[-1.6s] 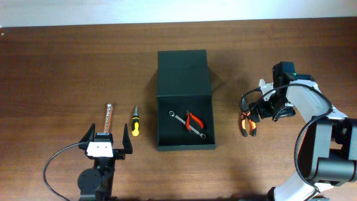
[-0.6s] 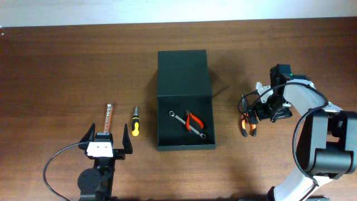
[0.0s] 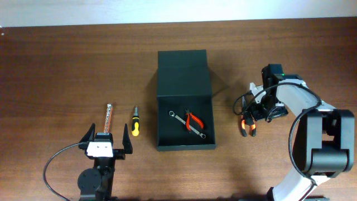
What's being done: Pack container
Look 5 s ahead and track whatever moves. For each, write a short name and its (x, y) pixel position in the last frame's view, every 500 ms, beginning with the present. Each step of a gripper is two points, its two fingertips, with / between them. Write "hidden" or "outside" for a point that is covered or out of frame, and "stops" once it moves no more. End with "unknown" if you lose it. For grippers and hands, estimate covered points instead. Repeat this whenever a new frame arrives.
orange and black long-nose pliers: (248, 119) (248, 119) (251, 116) (252, 95) (250, 63) (218, 78) (197, 107) (192, 117) (192, 120) stops
robot's right gripper: (248, 123)/(271, 117) (248, 123)/(271, 116) (254, 120)/(263, 118) (260, 116)/(260, 116) (259, 63)/(260, 63) (204, 80)/(204, 79) (198, 110)/(198, 110) (194, 114)/(194, 114) (197, 124)/(198, 123) (196, 126)/(199, 121) (181, 112)/(196, 92)

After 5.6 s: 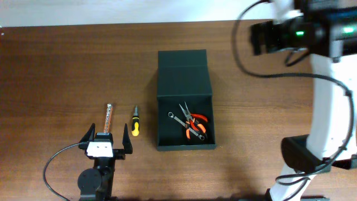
robot's left gripper: (93, 125)/(124, 124) (93, 125)/(124, 124) (93, 125)/(124, 124) (103, 124)/(133, 127) (103, 109)/(136, 116) (102, 102)/(132, 102) (102, 102)/(132, 104) (113, 95)/(142, 97) (111, 103)/(139, 99) (114, 109)/(141, 105) (124, 117)/(150, 117)
robot's right gripper: (253, 41)/(289, 33) (294, 56)/(331, 61) (282, 76)/(314, 80) (292, 77)/(324, 84) stops

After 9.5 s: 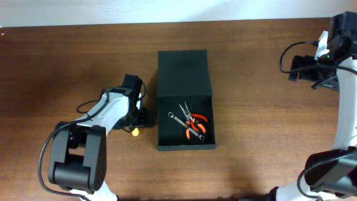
yellow and black screwdriver: (135, 122) (135, 122) (135, 122) (136, 122) (136, 124) (134, 100) (163, 100) (172, 107) (180, 114) (185, 120) (191, 126)
robot's left gripper: (121, 126)/(146, 124) (122, 124)/(146, 122) (126, 124)/(141, 122) (130, 123)/(138, 123) (130, 125)/(137, 125) (130, 99)/(137, 98) (161, 95)/(168, 97) (182, 105)/(189, 109) (183, 108)/(189, 112) (182, 117)/(188, 121) (178, 114)/(193, 122)

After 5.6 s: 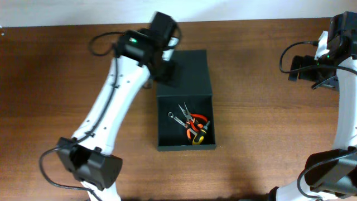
robot's left gripper: (142, 71)/(171, 78) (78, 89)/(110, 84) (69, 122)/(104, 112) (88, 117)/(117, 109) (99, 126)/(124, 123) (85, 128)/(111, 124) (85, 121)/(111, 119) (85, 119)/(111, 118) (86, 119)/(112, 118) (87, 119)/(113, 118) (93, 117)/(106, 117)

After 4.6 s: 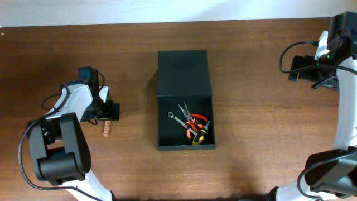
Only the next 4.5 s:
orange socket rail: (108, 119) (105, 119) (105, 115) (105, 110) (144, 94) (184, 109) (191, 114) (190, 115) (192, 115) (195, 115)
robot's left gripper: (87, 119)/(112, 118) (95, 116)/(105, 116) (99, 116)/(102, 115) (102, 106)/(105, 105) (137, 75)/(141, 76) (198, 103)/(201, 106) (189, 108)/(191, 111) (191, 109)/(193, 111) (191, 108)/(195, 112) (189, 106)/(197, 112)

